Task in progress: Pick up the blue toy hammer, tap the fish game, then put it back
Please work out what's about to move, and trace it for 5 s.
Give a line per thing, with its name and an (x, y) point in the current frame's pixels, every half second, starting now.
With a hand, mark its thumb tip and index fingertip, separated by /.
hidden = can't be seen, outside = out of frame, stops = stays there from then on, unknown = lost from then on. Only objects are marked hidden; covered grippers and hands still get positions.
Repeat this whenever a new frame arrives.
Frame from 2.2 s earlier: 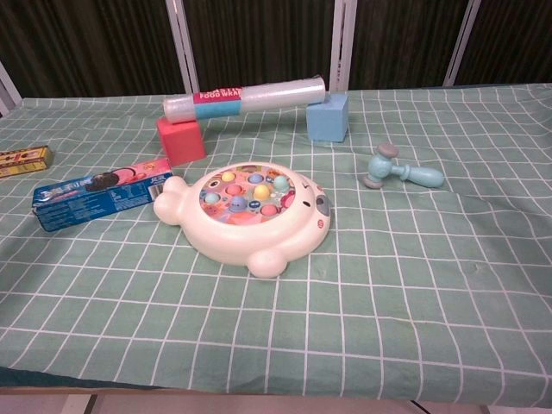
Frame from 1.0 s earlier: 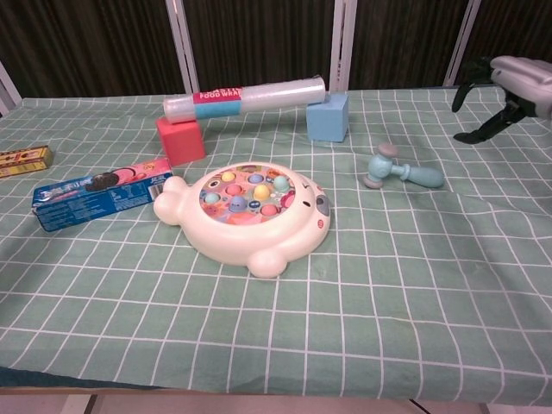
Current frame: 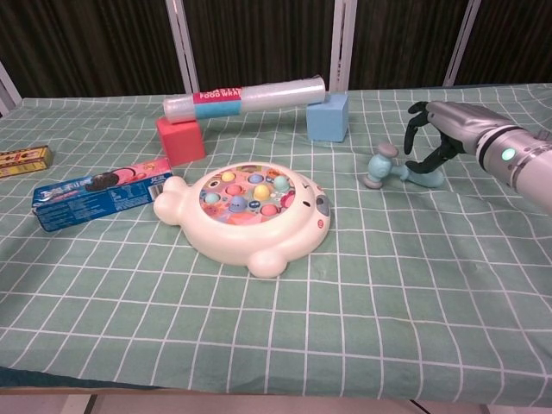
blue toy hammer: (400, 171) (400, 171) (400, 171) (400, 171) (400, 171) (401, 171) (401, 171) (402, 171) (403, 170) (394, 160) (353, 147)
right robot hand: (407, 163)/(407, 153) (401, 166)/(401, 157) (398, 169)/(398, 160) (397, 172)/(397, 164) (395, 174)/(397, 165) (396, 174)/(397, 166) (396, 174)/(398, 166) (396, 174)/(399, 165) (396, 174)/(399, 165) (387, 164)/(389, 154) (346, 153)/(347, 140)

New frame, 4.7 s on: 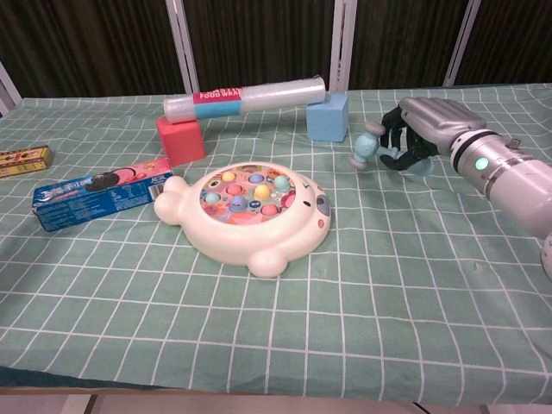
blue toy hammer: (388, 154) (329, 142) (267, 155) (260, 166) (267, 175) (286, 162) (295, 161) (320, 139) (389, 127) (436, 171) (433, 189)
right robot hand: (381, 158)/(384, 147) (322, 149)/(322, 135) (260, 163)/(258, 149) (254, 174)/(253, 160) (260, 184)/(258, 170) (281, 169)/(280, 156) (290, 169)/(288, 155) (312, 147)/(310, 133) (381, 134)/(382, 120) (428, 178)/(429, 165) (424, 197)/(424, 181)

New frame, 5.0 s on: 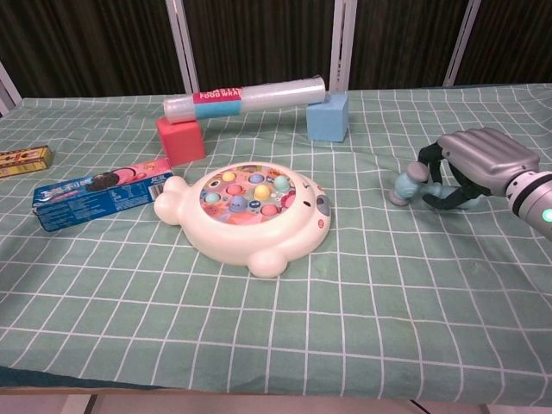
blue toy hammer: (433, 189) (440, 194) (447, 197) (451, 196) (453, 196) (454, 192) (453, 189) (452, 185) (449, 181) (448, 178) (447, 175)
right robot hand: (424, 197)/(424, 181) (426, 201)/(429, 185) (434, 205)/(438, 188) (442, 207)/(445, 189) (446, 207)/(446, 186) (447, 204)/(445, 181) (445, 200)/(443, 174) (442, 196)/(439, 166) (439, 190)/(442, 168) (439, 186)/(443, 164) (439, 183)/(444, 161)

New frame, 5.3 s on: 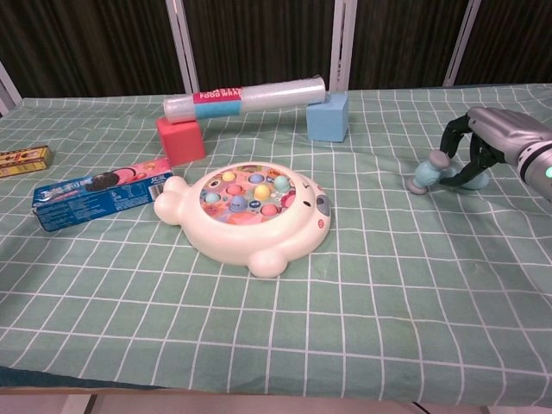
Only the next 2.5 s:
right robot hand: (440, 181)/(444, 159) (442, 180)/(445, 154) (445, 179)/(448, 153) (449, 177)/(451, 149) outside outside

